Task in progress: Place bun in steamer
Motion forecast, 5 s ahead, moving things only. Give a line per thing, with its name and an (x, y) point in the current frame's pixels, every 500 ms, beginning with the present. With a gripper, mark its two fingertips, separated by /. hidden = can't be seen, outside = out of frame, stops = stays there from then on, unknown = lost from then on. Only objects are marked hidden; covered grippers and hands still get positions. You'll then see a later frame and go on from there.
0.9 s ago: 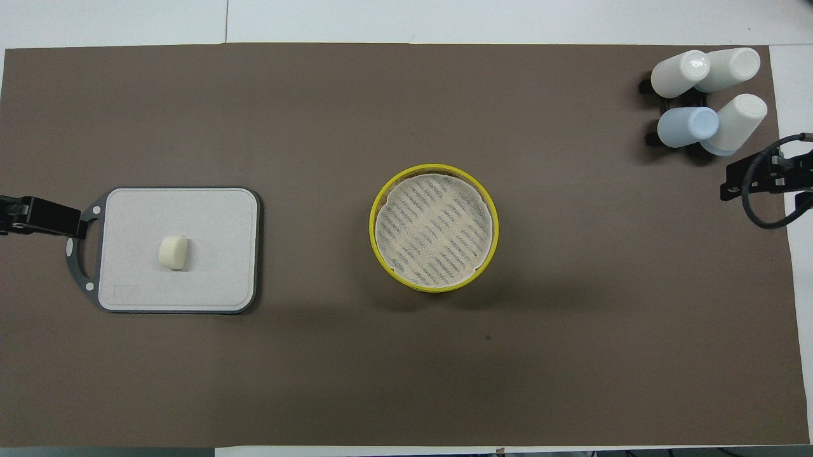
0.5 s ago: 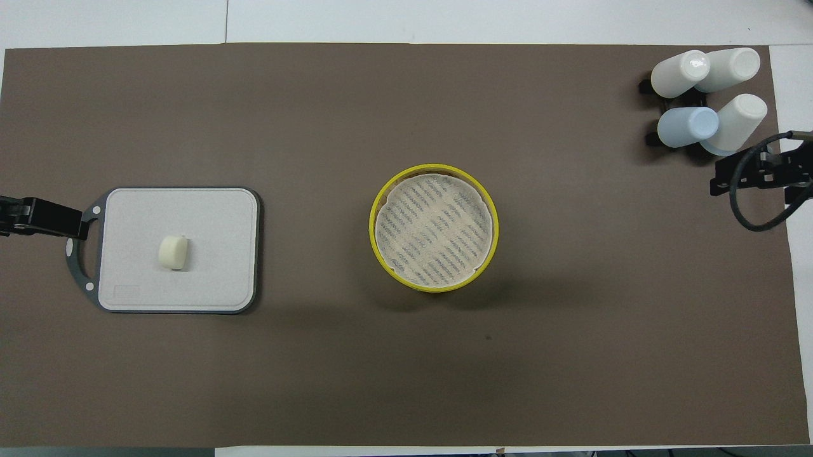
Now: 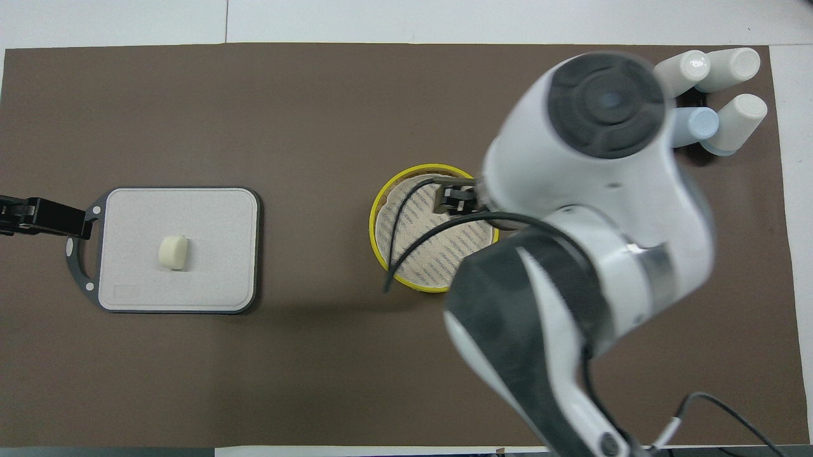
small white bun: (174, 253) (174, 253) (174, 253) (175, 252) (186, 248) (269, 218) hidden hidden hidden hidden hidden
yellow-rimmed woven steamer lid: (434, 227) (434, 227) (434, 227) (459, 222) (516, 211) (683, 203) (755, 198) stops
robot's left gripper: (83, 230)/(10, 227) (154, 254)/(103, 250) (186, 256)/(140, 251) (193, 252)/(150, 247) (184, 251)/(169, 249) (223, 213)/(216, 214) (402, 217)/(398, 219) (435, 239)/(432, 240) (446, 232)/(419, 242) (452, 229)/(409, 245) (452, 230)/(409, 245)
robot's right gripper: (519, 220)/(456, 213) (416, 226)/(364, 221) (403, 230)/(358, 227) (377, 230)/(371, 230) (440, 208)/(435, 208) (628, 201)/(622, 202) (707, 210)/(701, 211) stops

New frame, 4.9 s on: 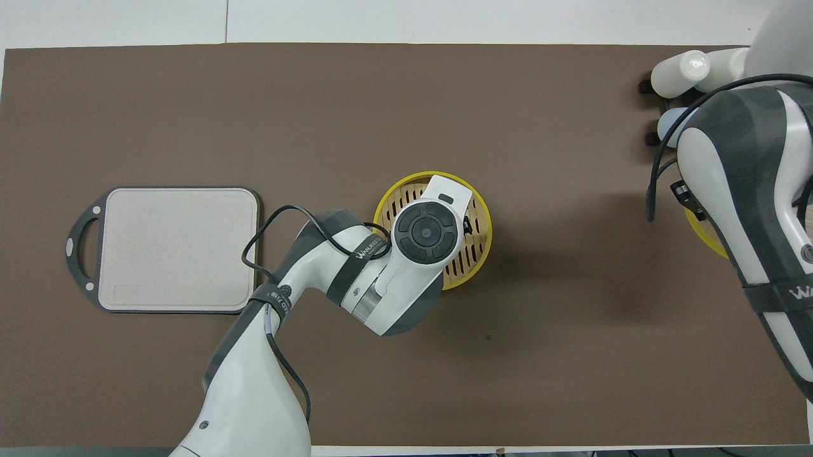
yellow-rimmed woven steamer lid: (752, 199) (739, 191) hidden (451, 217) (439, 221) (437, 221) (437, 221) (435, 224) stops
robot's left gripper: (452, 230)/(409, 245) (384, 212)/(333, 230) (180, 218)/(115, 225) (125, 237)/(56, 237) (97, 248)/(27, 247) (98, 245)/(28, 243) (92, 237)/(24, 238) (93, 233)/(24, 233) stops
robot's right gripper: (704, 213)/(698, 215) (690, 210)/(685, 212) (488, 209)/(483, 210) (388, 227)/(383, 227) (377, 228)/(373, 228) (376, 226)/(371, 227) (376, 226)/(371, 226) (375, 227)/(370, 227) (384, 236)/(360, 235) (421, 218)/(369, 213) (600, 214)/(537, 207)

